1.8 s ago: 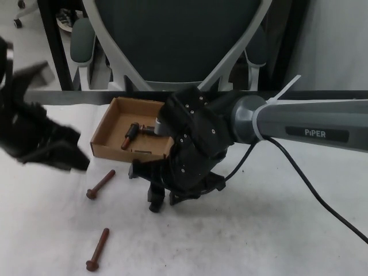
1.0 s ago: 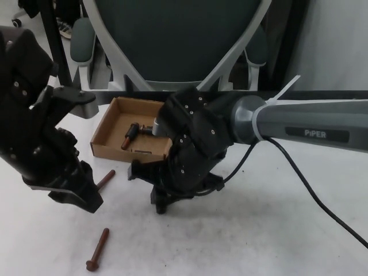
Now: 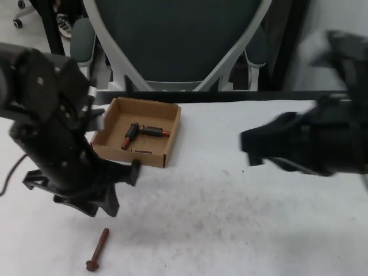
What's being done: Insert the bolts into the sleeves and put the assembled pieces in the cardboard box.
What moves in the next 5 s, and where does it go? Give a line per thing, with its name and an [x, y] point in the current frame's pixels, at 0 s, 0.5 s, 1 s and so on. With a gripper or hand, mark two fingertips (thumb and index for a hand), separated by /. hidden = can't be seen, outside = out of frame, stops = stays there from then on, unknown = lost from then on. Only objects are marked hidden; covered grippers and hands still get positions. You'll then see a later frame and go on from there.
rusty brown bolt: [98, 250] [98, 251] [103, 251] [120, 233] [133, 218] [139, 243] [151, 246] [151, 246] [151, 246] [151, 246] [149, 248]
black cylindrical sleeve: [255, 154] [302, 172] [302, 172] [302, 172] [299, 175] [297, 178] [297, 178] [295, 181] [299, 195] [303, 206] [305, 209]
left gripper: [114, 214]/[94, 214] [112, 258]/[93, 259] [110, 259]/[99, 258] [122, 243]/[116, 236] [131, 226]/[129, 217] [133, 232]/[131, 201] [153, 208]/[137, 206] [134, 233]/[143, 212] [140, 257]/[153, 228] [152, 265]/[161, 234] [152, 260]/[158, 240]
right gripper: [244, 146]/[244, 137] [289, 162]/[289, 150] [290, 162]/[290, 149] [290, 162]/[290, 149] [287, 165]/[287, 152] [284, 168]/[285, 155] [283, 169]/[284, 155] [282, 172]/[282, 158] [285, 186]/[285, 172] [289, 197]/[288, 184] [290, 201]/[289, 187]

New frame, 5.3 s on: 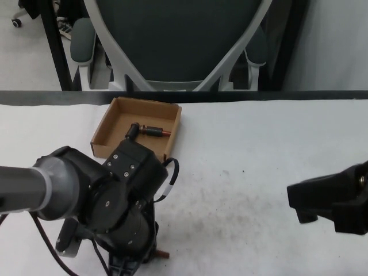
rusty brown bolt: [147, 250] [113, 190] [125, 169] [138, 161] [144, 193] [138, 175] [137, 167] [138, 163] [142, 165] [146, 167] [146, 170]
black cylindrical sleeve: [306, 211] [328, 251] [272, 248] [218, 243] [180, 230] [164, 218] [157, 200] [156, 193] [155, 191] [154, 188] [154, 182]
left gripper: [149, 256]/[154, 247] [114, 195]/[120, 189] [130, 179]/[133, 170] [145, 174]/[145, 164] [154, 204]/[152, 195] [149, 185]/[146, 175] [147, 177]/[144, 167] [148, 173]/[145, 163] [152, 174]/[149, 165] [158, 177]/[152, 166] [155, 181]/[142, 167]
right gripper: [291, 203]/[290, 190] [313, 243]/[311, 232] [259, 240]/[262, 226] [208, 236]/[215, 220] [172, 228]/[178, 212] [160, 225]/[164, 204] [152, 208]/[157, 187] [150, 201]/[155, 181] [149, 199]/[155, 178] [148, 197]/[154, 176] [147, 190]/[153, 169]

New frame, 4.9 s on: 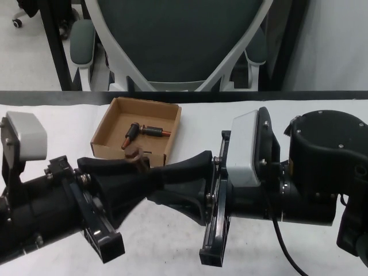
rusty brown bolt: [145, 171] [152, 166] [154, 159] [149, 150] [145, 141] [145, 136] [151, 138] [152, 141] [153, 144] stops
rusty brown bolt: hidden hidden [101, 185] [101, 185] [101, 185] [101, 185] [89, 184] [60, 184] [30, 183] stops
black cylindrical sleeve: [154, 185] [155, 170] [153, 158] [148, 148] [143, 138] [144, 133] [149, 135] [150, 138] [151, 142] stops
left gripper: [161, 182]/[151, 167] [130, 180]/[109, 167] [111, 179]/[84, 167] [108, 181]/[86, 168] [104, 183]/[87, 169] [103, 186]/[88, 171] [97, 188]/[88, 171] [78, 183]/[84, 165] [59, 179]/[80, 159] [39, 163]/[43, 134] [33, 169]/[34, 141]
right gripper: [147, 194]/[153, 172] [146, 172]/[155, 155] [144, 154]/[155, 141] [140, 145]/[151, 135] [136, 136]/[147, 129] [137, 130]/[149, 126] [148, 122]/[159, 118] [161, 102]/[173, 95] [175, 82]/[186, 72] [203, 73]/[211, 64] [224, 94]/[227, 86]
human hand: outside outside outside outside outside outside [69, 195]/[105, 201] outside outside outside [41, 221]/[75, 222]

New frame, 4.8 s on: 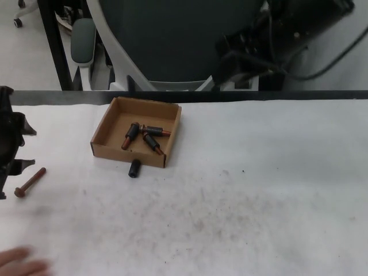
rusty brown bolt: [30, 183] [30, 183] [30, 183] [30, 183] [30, 183] [36, 185] [52, 193] [55, 195] stops
black cylindrical sleeve: [135, 169] [145, 179] [146, 195] [146, 208] stops
left gripper: [35, 162]/[36, 133] [32, 181]/[30, 153] [35, 174]/[34, 152] [41, 170]/[41, 153] [32, 172]/[31, 158] [41, 173]/[40, 158] [68, 177]/[71, 161] [75, 164]/[82, 149] [52, 164]/[67, 154] [43, 181]/[55, 157] [39, 202]/[44, 167]
right gripper: [215, 82]/[221, 74] [239, 113]/[237, 105] [237, 148]/[233, 139] [231, 179]/[226, 169] [224, 186]/[219, 175] [219, 189]/[213, 178] [213, 208]/[206, 197] [197, 235]/[189, 224] [186, 260]/[178, 252] [170, 245]/[167, 231] [154, 232]/[154, 216]
human hand: [0, 253]/[30, 251] [103, 172]/[144, 179] outside outside outside outside outside outside outside outside outside

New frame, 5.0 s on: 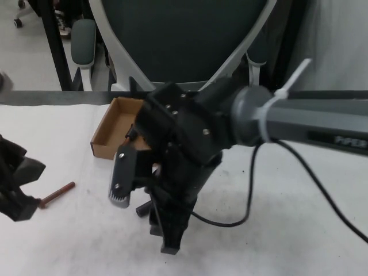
rusty brown bolt: [55, 195] [55, 195] [55, 195] [55, 195] [55, 195] [55, 195] [55, 195] [57, 196] [71, 224] [101, 233] [141, 224]
black cylindrical sleeve: [146, 208] [146, 208] [146, 208] [145, 208] [144, 208] [142, 207] [142, 206] [136, 200] [170, 193] [193, 203] [201, 225]
left gripper: [39, 202]/[44, 167] [56, 200]/[59, 160] [54, 212]/[59, 183] [49, 212]/[53, 188] [45, 213]/[47, 192] [53, 207]/[55, 192] [59, 204]/[60, 191] [62, 201]/[59, 190] [76, 228]/[69, 222] [90, 227]/[91, 209] [101, 204]/[118, 162]
right gripper: [154, 232]/[154, 216] [151, 220]/[149, 202] [146, 218]/[143, 200] [142, 217]/[139, 200] [137, 216]/[135, 201] [137, 213]/[135, 201] [137, 212]/[135, 200] [131, 210]/[130, 198] [166, 207]/[163, 194] [190, 220]/[186, 205] [199, 244]/[195, 227]

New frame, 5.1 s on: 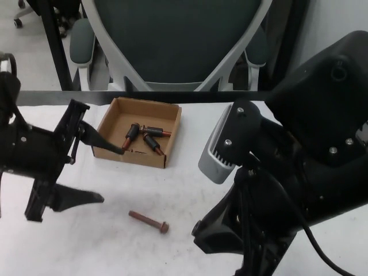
rusty brown bolt: [149, 222] [152, 215] [153, 214] [153, 214] [153, 214] [153, 214] [153, 214] [154, 217] [162, 221] [175, 189] [159, 195]
black cylindrical sleeve: [202, 229] [207, 241] [211, 247] [219, 248] [233, 242] [251, 262] [252, 274] [253, 275] hidden hidden hidden
left gripper: [103, 199]/[124, 152] [133, 170]/[112, 173] [135, 202]/[136, 183] [144, 195]/[145, 172] [154, 181]/[147, 161] [154, 197]/[150, 170] [155, 223]/[156, 197] [159, 227]/[159, 208] [168, 223]/[164, 214] [185, 191]/[181, 182] [168, 195]/[164, 186]
right gripper: [201, 248]/[197, 231] [205, 260]/[201, 243] [211, 267]/[205, 250] [220, 267]/[217, 244] [234, 259]/[237, 230] [249, 273]/[254, 252] [250, 275]/[256, 265] [253, 275]/[258, 271] [255, 275]/[259, 275] [236, 275]/[241, 274] [199, 275]/[203, 266]

